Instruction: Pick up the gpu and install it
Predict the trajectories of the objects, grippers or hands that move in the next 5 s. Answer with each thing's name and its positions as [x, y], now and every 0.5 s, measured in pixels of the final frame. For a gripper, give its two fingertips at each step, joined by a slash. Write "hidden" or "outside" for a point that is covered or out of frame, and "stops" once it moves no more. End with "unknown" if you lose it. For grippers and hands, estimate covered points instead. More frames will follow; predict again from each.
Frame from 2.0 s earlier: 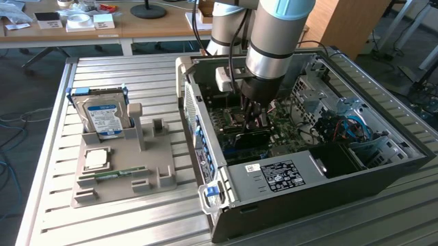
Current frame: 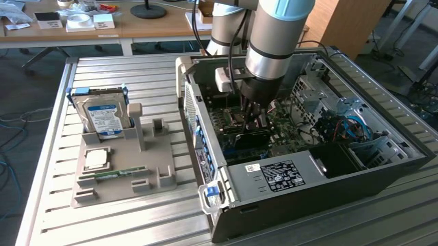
gripper: [246, 132]/[246, 132] [246, 132]/[246, 132] [246, 132]/[246, 132] [245, 132]/[246, 133] [245, 132]/[246, 133] [246, 131]/[246, 131] [247, 129]/[247, 129] [248, 126]/[248, 126] [248, 123]/[248, 124] [249, 120]/[249, 121] [250, 118]/[250, 118]

